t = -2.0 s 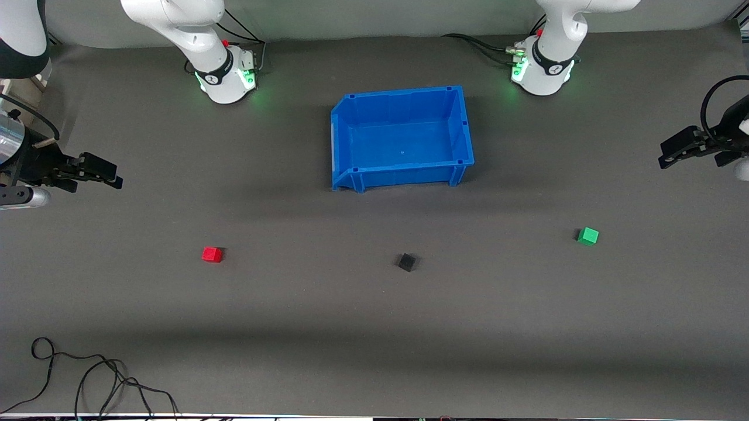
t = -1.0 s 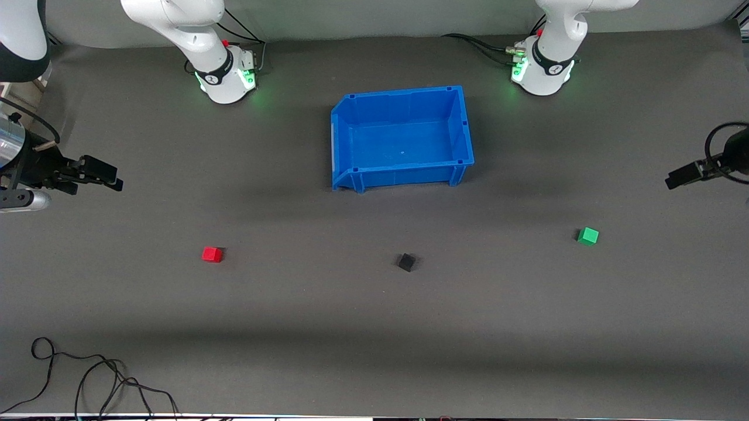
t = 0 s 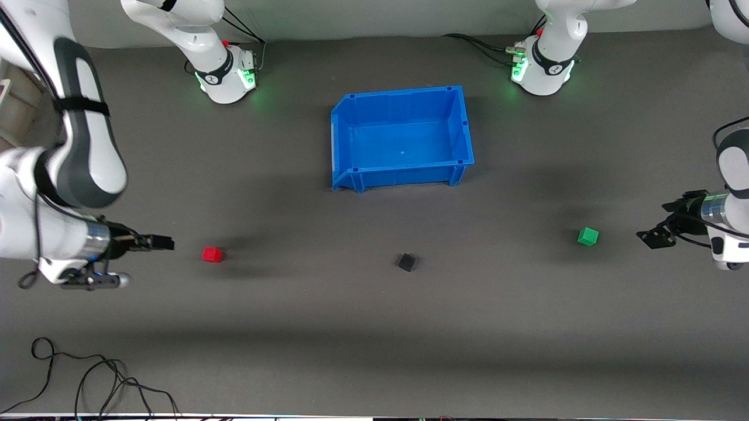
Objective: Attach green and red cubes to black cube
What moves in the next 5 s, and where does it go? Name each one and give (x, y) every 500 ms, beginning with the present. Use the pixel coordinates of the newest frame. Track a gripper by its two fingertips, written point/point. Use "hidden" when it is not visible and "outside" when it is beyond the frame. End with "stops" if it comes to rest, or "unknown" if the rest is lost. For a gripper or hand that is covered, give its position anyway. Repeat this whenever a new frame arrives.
red cube: (212, 254) (212, 254) (212, 254) (212, 254) (212, 254) (212, 254) (212, 254) (214, 256) (238, 258) (282, 259) (328, 259)
green cube: (588, 236) (588, 236) (588, 236) (588, 236) (588, 236) (588, 236) (590, 241) (578, 260) (530, 270) (479, 266) (447, 269)
robot's left gripper: (641, 235)/(664, 209) (623, 254)/(631, 222) (596, 257)/(606, 229) (593, 255)/(602, 229) (592, 249)/(598, 232) (590, 247)/(596, 231) (595, 247)/(600, 234) (582, 271)/(582, 257) (543, 281)/(542, 266) (479, 273)/(478, 259) (446, 279)/(447, 266)
robot's right gripper: (140, 248)/(173, 247) (183, 260)/(213, 263) (193, 266)/(222, 270) (195, 262)/(224, 265) (197, 260)/(225, 263) (200, 260)/(226, 264) (205, 262)/(219, 264) (205, 262)/(217, 264) (226, 262)/(234, 270) (275, 260)/(281, 271) (326, 258)/(330, 270)

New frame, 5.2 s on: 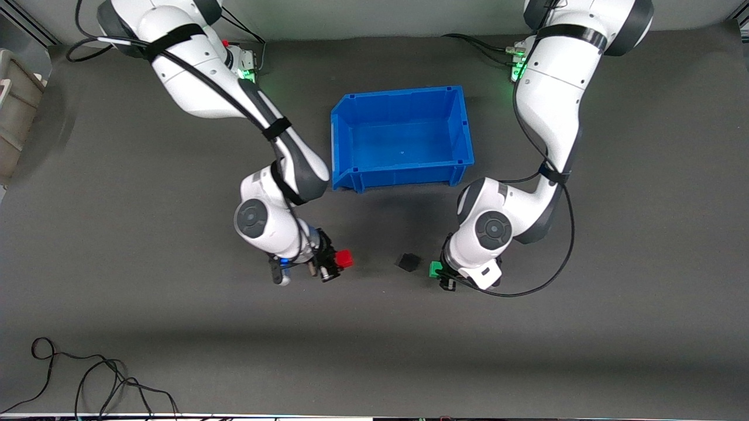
red cube: (343, 258) (367, 252) (379, 248) (382, 251) (380, 261) (381, 268) stops
green cube: (437, 270) (426, 267) (419, 265) (417, 263) (414, 263) (410, 263) (410, 266) stops
black cube: (408, 262) (408, 263) (407, 263) (404, 262) (401, 262) (397, 262) (396, 266) stops
robot's left gripper: (440, 278)/(441, 265) (430, 277)/(431, 264) (424, 274)/(425, 261) (420, 272)/(422, 260) (418, 272)/(419, 259) (415, 270)/(415, 257) (415, 274)/(415, 261) stops
robot's right gripper: (338, 256)/(341, 269) (364, 248)/(367, 260) (374, 244)/(377, 256) (375, 247)/(378, 258) (371, 260)/(374, 272) (374, 266)/(376, 278) stops

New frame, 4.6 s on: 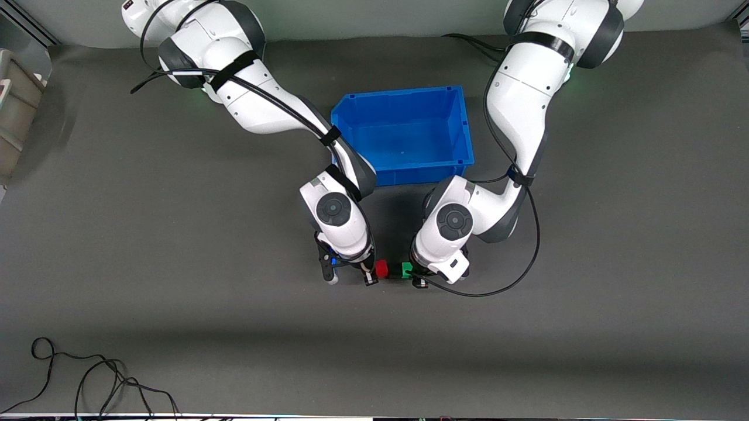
robot's left gripper: (412, 278)/(411, 265) (412, 279)/(411, 262) (413, 285)/(412, 255) (469, 296)/(473, 263) (555, 274)/(578, 246) (626, 221)/(660, 202) (652, 164)/(693, 153) (654, 166)/(703, 160) (662, 182)/(712, 174) (656, 178)/(706, 171) (657, 179)/(708, 173)
robot's right gripper: (371, 266)/(375, 278) (372, 266)/(375, 278) (372, 264)/(376, 278) (368, 261)/(375, 290) (315, 238)/(332, 270) (201, 174)/(233, 201) (99, 150)/(138, 164) (104, 173)/(141, 178) (105, 183)/(145, 185) (105, 183)/(146, 185) (96, 183)/(137, 187)

